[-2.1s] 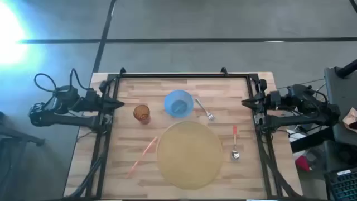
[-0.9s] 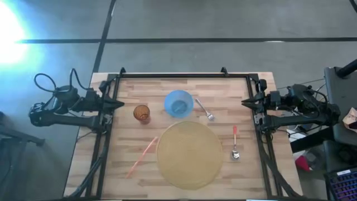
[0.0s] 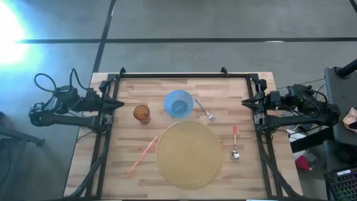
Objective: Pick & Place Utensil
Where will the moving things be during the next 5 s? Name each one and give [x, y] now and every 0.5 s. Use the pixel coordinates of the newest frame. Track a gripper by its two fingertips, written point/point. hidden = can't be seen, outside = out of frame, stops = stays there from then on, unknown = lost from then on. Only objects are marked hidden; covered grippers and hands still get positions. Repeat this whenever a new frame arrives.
robot's left gripper: [130, 106]/[130, 106] [130, 106]/[130, 106] [130, 106]/[130, 106] [130, 106]/[130, 106] [130, 106]/[130, 106] [130, 106]/[130, 106] [130, 106]/[130, 106] [130, 106]/[130, 106] [130, 105]/[130, 105] [135, 105]/[135, 105] [140, 88]/[143, 94]

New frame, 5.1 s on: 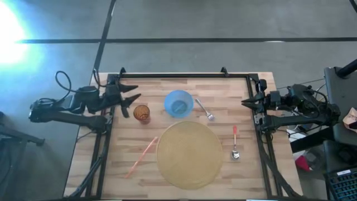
amber glass cup: [142, 114] [142, 114] [142, 114] [142, 114] [142, 114] [142, 114] [142, 114] [149, 113] [161, 123] [166, 133] [168, 142]
robot's left gripper: [140, 87]/[143, 94] [131, 84]/[136, 90] [128, 95]/[133, 100] [128, 104]/[134, 107] [133, 107]/[139, 110] [134, 109]/[139, 112] [137, 110]/[137, 110] [144, 107]/[144, 107] [156, 116]/[156, 116] [166, 130]/[166, 130] [166, 134]/[166, 134]

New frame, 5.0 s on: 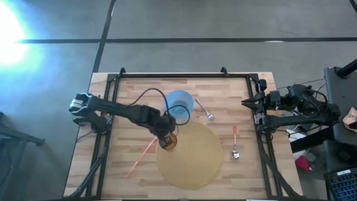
robot's left gripper: [166, 134]/[166, 134] [167, 133]/[167, 133] [167, 133]/[167, 134] [167, 133]/[167, 134] [166, 132]/[167, 137] [164, 128]/[166, 135] [159, 117]/[161, 124] [158, 113]/[159, 120] stops
robot's right gripper: [241, 104]/[241, 103] [242, 104]/[241, 102] [242, 103]/[241, 102] [241, 103]/[241, 102] [239, 105]/[238, 103] [234, 107]/[233, 102] [229, 96]/[230, 91] [219, 92]/[222, 88] [206, 90]/[210, 87] [195, 97]/[199, 93] [190, 98]/[193, 94]

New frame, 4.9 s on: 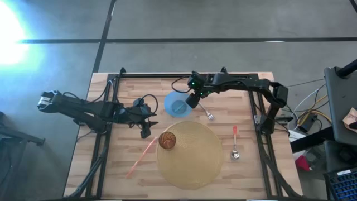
blue plastic bowl: [178, 104] [178, 104] [179, 104] [186, 108] [195, 109] [205, 122] [206, 141] [200, 153] [194, 164] stops
robot's right gripper: [191, 98]/[195, 94] [189, 99]/[192, 95] [190, 102]/[192, 99] [193, 96]/[193, 96] [203, 96]/[203, 96] [215, 110]/[215, 110] [211, 132]/[211, 132] [199, 144]/[199, 144] [195, 149]/[195, 148] stops

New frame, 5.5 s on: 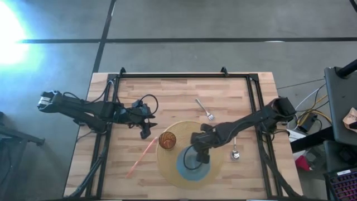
pink straw: [142, 157] [142, 157] [142, 157] [142, 157] [142, 157] [142, 157] [142, 157] [142, 157] [140, 156] [139, 146] [138, 135]
robot's left gripper: [155, 118]/[157, 124] [148, 124]/[151, 129] [143, 136]/[146, 141] [143, 143]/[147, 147] [139, 151]/[143, 156] [137, 158]/[142, 163] [138, 157]/[143, 161] [140, 155]/[143, 158] [141, 157]/[141, 157] [135, 151]/[135, 151] [142, 135]/[142, 135]
robot's right gripper: [197, 149]/[198, 144] [205, 139]/[205, 134] [217, 127]/[219, 123] [220, 126]/[222, 122] stops

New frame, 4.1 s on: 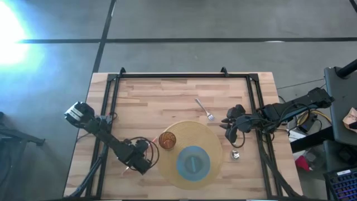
pink straw: [139, 156] [139, 144] [139, 131] [145, 124] [150, 119] [157, 121] [165, 124] [168, 131] [167, 132] [173, 136] [174, 135]
robot's left gripper: [140, 157]/[140, 157] [136, 149]/[136, 149] [142, 131]/[142, 131] [148, 122]/[148, 122] [150, 118]/[150, 118] [157, 122]/[157, 122] [166, 121]/[166, 121] [169, 128]/[169, 128] [168, 130]/[168, 130] [175, 134]/[175, 134] [175, 135]/[175, 135]

